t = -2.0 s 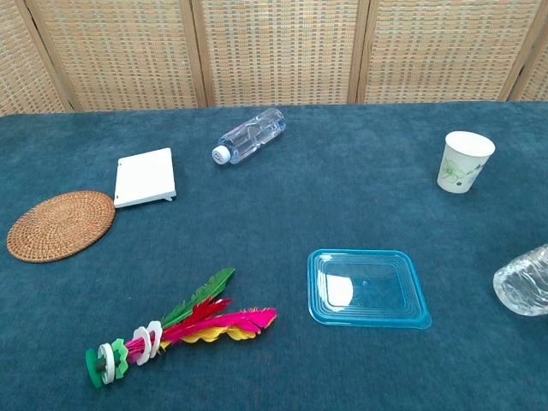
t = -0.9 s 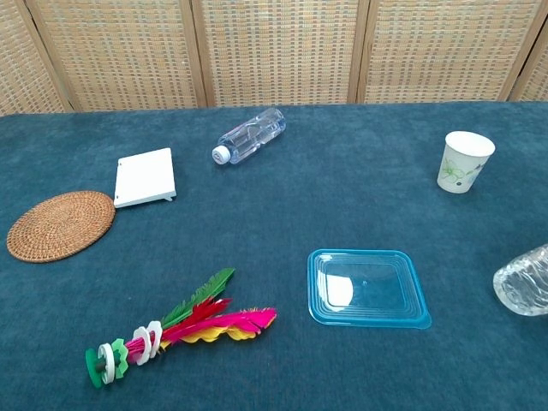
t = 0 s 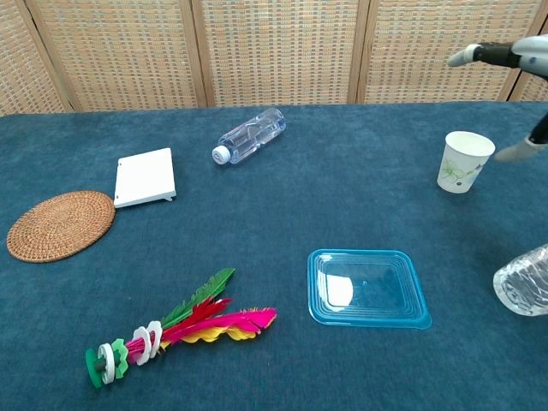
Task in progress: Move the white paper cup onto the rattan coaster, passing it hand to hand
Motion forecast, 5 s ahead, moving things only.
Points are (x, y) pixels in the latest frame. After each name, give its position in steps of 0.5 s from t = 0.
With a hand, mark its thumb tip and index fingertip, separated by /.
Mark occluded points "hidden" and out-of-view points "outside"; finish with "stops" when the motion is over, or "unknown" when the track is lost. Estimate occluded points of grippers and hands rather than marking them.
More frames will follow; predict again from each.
white paper cup: (464, 162) (464, 162) (464, 162) (465, 163) (449, 156) (381, 143) (289, 158) (242, 183) (232, 192) stops
right robot hand: (497, 158)/(450, 63) (477, 145)/(437, 76) (492, 170)/(457, 113) (483, 175)/(461, 132) (462, 169)/(446, 131) (394, 156)/(376, 115) (304, 171)/(284, 128) (260, 195)/(240, 153) (264, 207)/(237, 155) (318, 191)/(282, 119) (413, 168)/(377, 83)

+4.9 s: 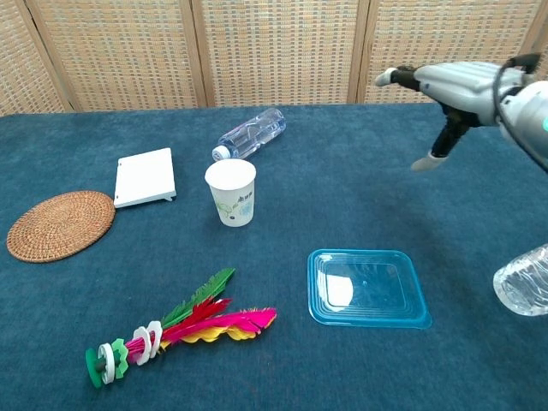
white paper cup: (232, 192) (232, 192) (232, 192) (232, 192) (232, 192) (232, 192) (232, 192) (232, 194) (220, 187) (165, 159) (87, 174)
left robot hand: outside outside outside (62, 188)/(119, 94) (151, 183)/(208, 114) (200, 197)/(255, 137) (205, 206)/(257, 154) (217, 202)/(250, 166) (208, 190)/(235, 161) (152, 163)/(178, 132) (71, 179)/(103, 150)

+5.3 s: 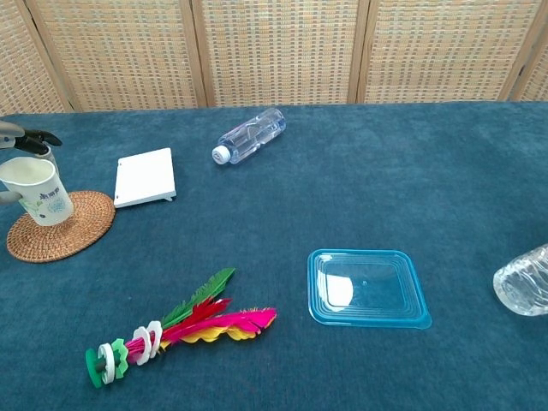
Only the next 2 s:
left robot hand: (21, 196)/(56, 169) (9, 218)/(59, 161) (11, 209)/(57, 139) (0, 180)/(34, 97) outside

